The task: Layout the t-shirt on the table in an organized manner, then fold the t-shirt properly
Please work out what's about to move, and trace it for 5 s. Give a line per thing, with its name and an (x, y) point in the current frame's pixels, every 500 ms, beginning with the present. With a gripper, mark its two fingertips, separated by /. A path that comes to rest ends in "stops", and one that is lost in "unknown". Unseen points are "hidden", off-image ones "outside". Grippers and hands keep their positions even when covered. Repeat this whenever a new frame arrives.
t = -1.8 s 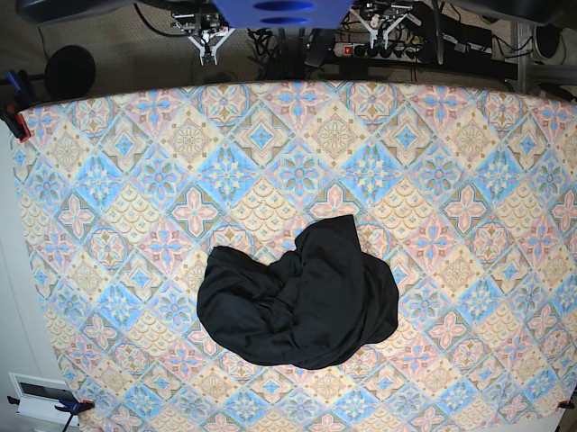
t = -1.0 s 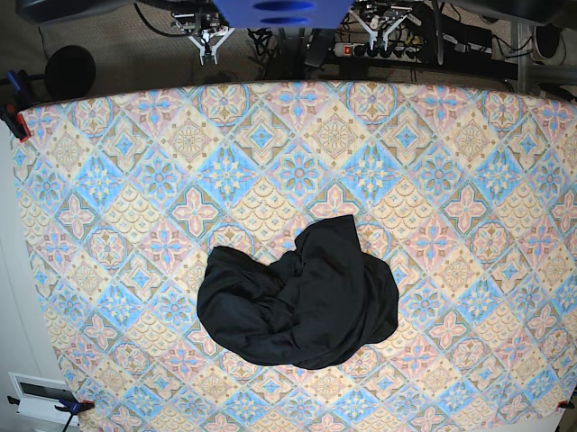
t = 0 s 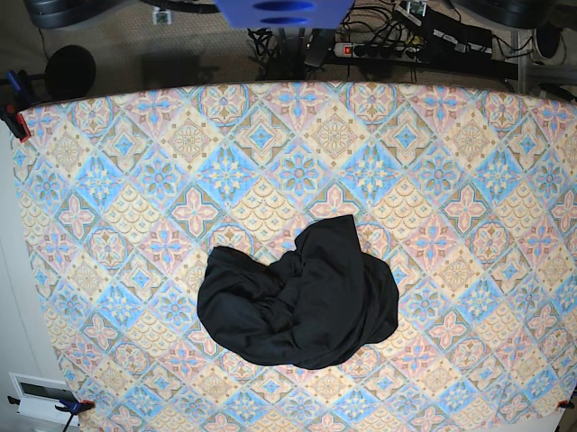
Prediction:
black t-shirt: (300, 300) (300, 300) (300, 300) (300, 300) (300, 300) (301, 302) (319, 295) (397, 256) (404, 251) (407, 247) (408, 247)
robot's left gripper: outside (430, 28)/(430, 28) (441, 111)/(440, 110) (394, 219)/(387, 217) (343, 249)/(327, 243) (332, 244)/(317, 240) (419, 263)/(417, 263) (538, 238)/(536, 239) (556, 203)/(544, 207) (552, 189)/(539, 194) (541, 182)/(528, 187)
robot's right gripper: outside (140, 46)/(140, 46) (155, 82)/(155, 82) (186, 145)/(186, 145) (195, 145)/(195, 145) (196, 145)/(196, 145) (215, 151)/(215, 151) (254, 173)/(250, 175) (294, 182)/(284, 191) (303, 203)/(290, 215) (299, 209)/(288, 223)

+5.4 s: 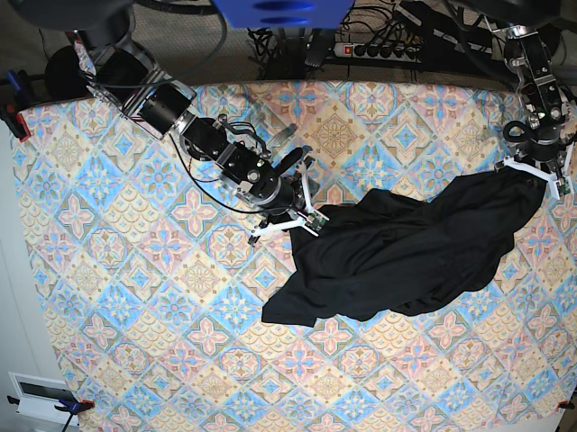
black t-shirt: (408, 247) (402, 255) (322, 273) (292, 279) (275, 282) (268, 283) (318, 287) (362, 291) stops
robot's left gripper: (542, 182)/(529, 187) (542, 183)/(529, 188) (528, 184)/(515, 188) (491, 210)/(476, 212) (427, 270)/(413, 271) (370, 274)/(363, 274) (472, 333)/(471, 334) (535, 327)/(523, 336) (498, 251)/(479, 258) (462, 216)/(445, 223) (487, 290)/(486, 290)
robot's right gripper: (297, 215)/(293, 220) (221, 273)/(220, 274) (122, 349)/(120, 349) (107, 337)/(91, 335) (144, 261)/(128, 263) (159, 250)/(143, 252) (167, 244)/(151, 246) (188, 222)/(173, 225) (213, 219)/(197, 224) stops

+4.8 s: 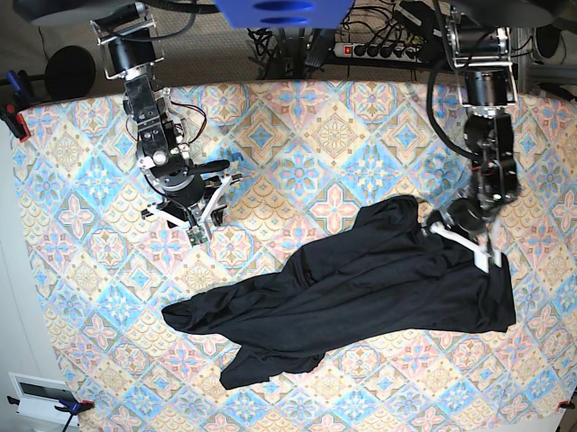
black t-shirt: (365, 292) (365, 296) (391, 283) (392, 283) (393, 282) (392, 282) (371, 287) (312, 296) (258, 295) (255, 287) (254, 286)
robot's left gripper: (444, 241)/(443, 242) outside outside outside outside outside outside (573, 325)/(572, 326) (537, 307)/(529, 311) (429, 246)/(420, 248) (331, 229)/(306, 228)
robot's right gripper: (215, 219)/(199, 224) (250, 212)/(235, 219) (270, 231)/(256, 239) (246, 269)/(226, 277) (263, 268)/(238, 284) (244, 266)/(237, 271) (153, 319)/(151, 319) (72, 368)/(70, 368) (69, 347)/(67, 347) (80, 339)/(78, 339) (85, 333)/(83, 334)

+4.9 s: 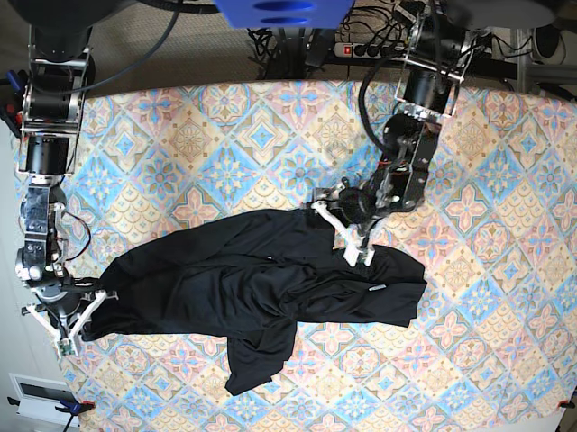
black t-shirt: (253, 285) (256, 289) (274, 290) (268, 270) (255, 259) (251, 261) (255, 269) (265, 274) (263, 263) stops
robot's left gripper: (337, 224)/(313, 222) (302, 254)/(300, 254) (430, 263)/(429, 262) (456, 172)/(447, 170) (427, 170)/(409, 164) (392, 159)/(380, 153) (424, 216)/(423, 216) (475, 188)/(474, 188) (478, 190)/(467, 198) (462, 200)/(443, 191) (445, 162)/(432, 148)
robot's right gripper: (86, 321)/(84, 322) (87, 333)/(84, 333) (84, 323)/(82, 323) (95, 283)/(93, 284) (58, 283)/(56, 283) (54, 281)/(52, 281) (54, 281)/(52, 282) (67, 281)/(65, 281) (87, 259)/(85, 260) (85, 257)/(83, 257) (90, 256)/(88, 256)

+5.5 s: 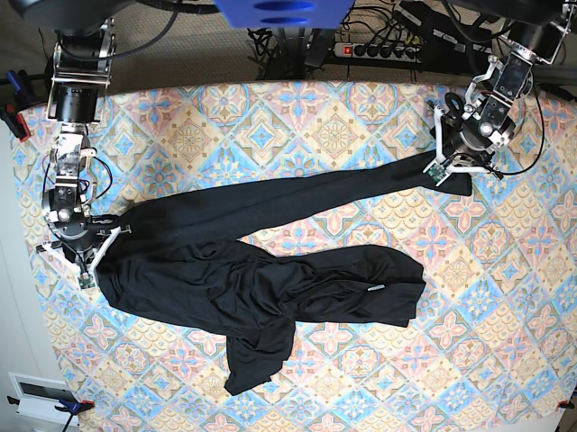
black t-shirt: (263, 263) (268, 265) (274, 268) (276, 269) (270, 266) (265, 262) (255, 250) (249, 247) stops
robot's left gripper: (455, 158)/(442, 144) (415, 154)/(415, 153) (409, 159)/(408, 159) (510, 186)/(510, 186) (497, 190)/(483, 191) (485, 180)/(470, 178) (475, 219)/(458, 213) (435, 238)/(418, 231) (405, 264)/(387, 260) (381, 258)/(373, 257) (439, 238)/(438, 237)
robot's right gripper: (92, 256)/(90, 256) (91, 256)/(89, 256) (90, 256)/(88, 257) (94, 256)/(92, 257) (92, 256)/(90, 256) (93, 233)/(91, 234) (78, 202)/(76, 202) (71, 232)/(62, 233) (73, 234)/(63, 235) (74, 236)/(64, 237) (93, 226)/(83, 228)

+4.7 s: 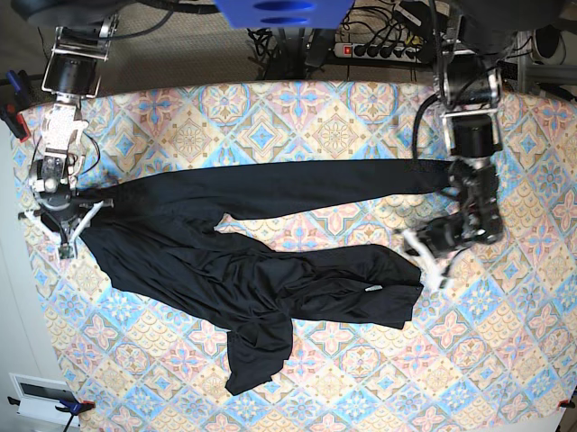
black t-shirt: (248, 247) (249, 248) (251, 248) (251, 248) (251, 248) (251, 248) (274, 248) (298, 246) stops
robot's left gripper: (403, 248)/(402, 248) (417, 254)/(415, 254) (338, 289)/(321, 273) (337, 296)/(323, 280) (337, 281)/(330, 273) (367, 297)/(367, 297) (466, 227)/(465, 226) (491, 192)/(474, 189) (452, 299)/(435, 303) (424, 302)/(408, 310) (416, 306)/(400, 316)
robot's right gripper: (76, 228)/(66, 229) (101, 225)/(91, 227) (103, 224)/(93, 226) (102, 224)/(92, 226) (102, 225)/(92, 227) (103, 224)/(93, 226) (106, 237)/(96, 240) (129, 231)/(119, 235) (128, 239)/(118, 242) stops

